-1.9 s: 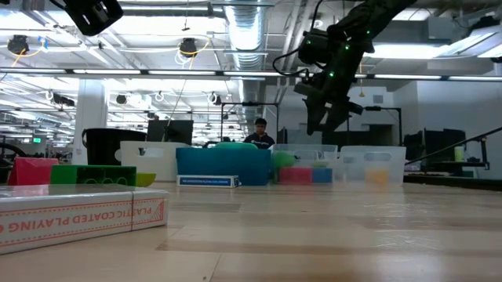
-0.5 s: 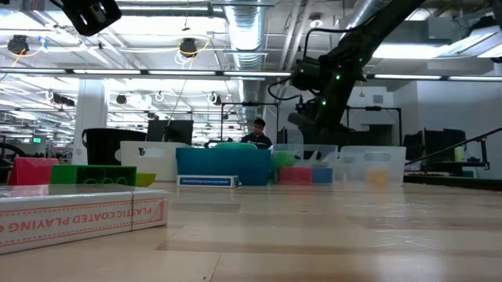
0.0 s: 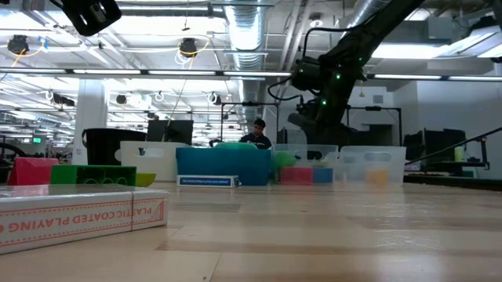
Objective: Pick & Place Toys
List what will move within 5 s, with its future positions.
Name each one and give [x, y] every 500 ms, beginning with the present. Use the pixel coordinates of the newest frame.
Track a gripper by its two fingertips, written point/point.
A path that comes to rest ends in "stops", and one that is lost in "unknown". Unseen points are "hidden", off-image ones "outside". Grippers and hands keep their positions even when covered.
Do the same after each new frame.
flat lime-green brick: [316, 164] [317, 164] [315, 136] [353, 131] [358, 177] stops
robot's left gripper: outside outside outside outside outside outside outside [154, 118]/[137, 106] [128, 163]/[106, 163] [134, 172]/[112, 173] [139, 170]/[117, 168]
robot's right gripper: [309, 162]/[316, 162] [312, 163]/[313, 163] [312, 134]/[312, 134] [348, 129]/[348, 129] [342, 128]/[350, 128] [310, 107]/[320, 107] [305, 35]/[315, 42] [307, 29]/[317, 36] [304, 35]/[315, 41] stops

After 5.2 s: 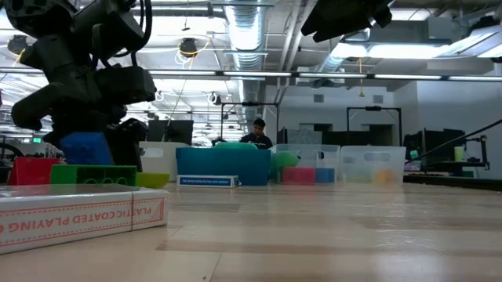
curved lime-green brick: [147, 180] [148, 180] [157, 150] [178, 75] [172, 15] [168, 2] [172, 1] [179, 0] hidden hidden hidden
blue toy brick: [87, 153] [49, 171] [27, 183] stops
robot's left gripper: [140, 179]/[118, 179] [146, 180]/[128, 180] [139, 180]/[128, 178] [180, 104]/[171, 90] [172, 27]/[161, 3] [172, 9]/outside outside [186, 8]/outside outside stops
robot's right gripper: [303, 34]/[314, 40] [302, 33]/[313, 40] [302, 33]/[312, 40] [280, 39]/[284, 38] outside outside outside outside outside stops

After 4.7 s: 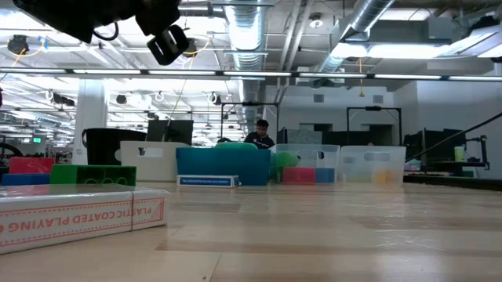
curved lime-green brick: hidden hidden hidden [206, 0] [285, 46] [347, 85] [347, 128] [352, 162] [355, 176] stops
robot's left gripper: outside outside outside [201, 0]/outside [189, 22]/outside [193, 35]/outside [197, 56]/[185, 10] [197, 56]/[185, 10] [198, 55]/[184, 10] [200, 52]/[182, 12] [184, 85]/[155, 55]
robot's right gripper: outside outside outside outside [280, 45]/[287, 45] [343, 84]/[350, 81] [343, 131]/[348, 129] [348, 143]/[354, 140] [328, 141]/[340, 135] [261, 94]/[273, 93] [188, 44]/[205, 66]

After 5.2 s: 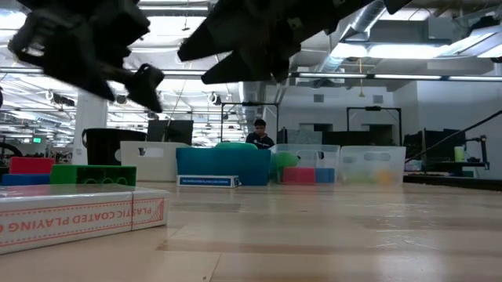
red toy brick: [32, 173] [32, 173] [32, 173] [29, 173] [25, 173] [25, 173] [27, 173] [35, 173] [33, 161] [129, 70] [145, 51]
robot's left gripper: [161, 111]/[120, 98] [108, 131]/[34, 130] [99, 158]/[19, 163] [92, 162]/[7, 165] [70, 165]/outside [64, 186]/outside [71, 192]/outside [59, 192]/[21, 191] [52, 179]/[21, 173] [140, 80]/[130, 65] [144, 50]/[131, 25]
robot's right gripper: [184, 57]/[204, 80] [186, 56]/[204, 76] [185, 57]/[204, 77] [186, 57]/[204, 77] [186, 62]/[205, 80] [186, 62]/[205, 80] [186, 62]/[205, 80] [186, 61]/[205, 80] [186, 62]/[205, 80] [178, 45]/[196, 59] [175, 42]/[191, 48]

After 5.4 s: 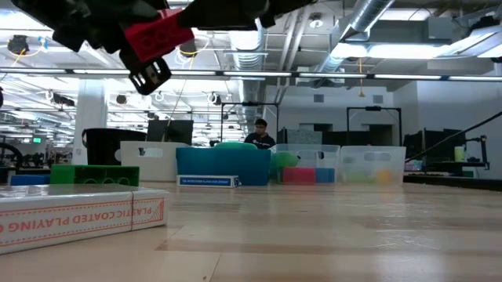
red toy brick: [158, 35] [170, 25] [165, 13] [164, 7] [169, 4] [173, 1] [186, 2] [197, 4] [195, 6] [197, 8] [205, 27]
robot's left gripper: [171, 48]/[161, 25] [179, 31]/[169, 6] [181, 17]/outside [189, 19]/outside [197, 12]/outside [204, 7]/outside [215, 8]/outside [213, 12]/outside [210, 12]/outside [210, 14]/outside [213, 14]/outside
robot's right gripper: [181, 23]/[198, 28] [175, 8]/[189, 14] outside/[179, 6] [165, 2]/[174, 7] outside/[170, 1] outside outside outside outside outside [166, 4]/[168, 8]

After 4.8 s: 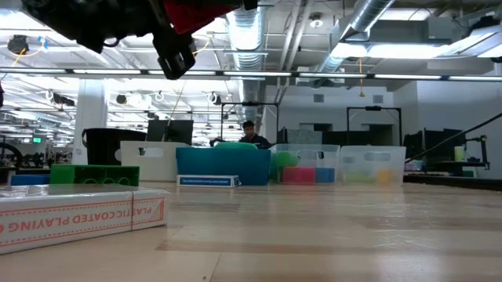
red toy brick: [199, 10] [213, 53] [299, 86] [347, 116] [369, 174] stops
robot's left gripper: [212, 15]/outside [206, 20]/outside [185, 6]/outside [181, 18]/outside [181, 20]/outside [179, 30]/outside [176, 66]/[166, 15] [137, 101]/[136, 38] [114, 121]/[72, 84] [105, 131]/[20, 112] [98, 180]/outside
robot's right gripper: outside/[167, 3] [188, 49]/[191, 46] [283, 94]/[287, 87] [333, 125]/[340, 120] [339, 136]/[351, 129] [295, 75]/[309, 74] [288, 10]/[303, 21] [294, 20]/[308, 28] [294, 21]/[308, 29] [287, 30]/[304, 38] [284, 37]/[301, 44]

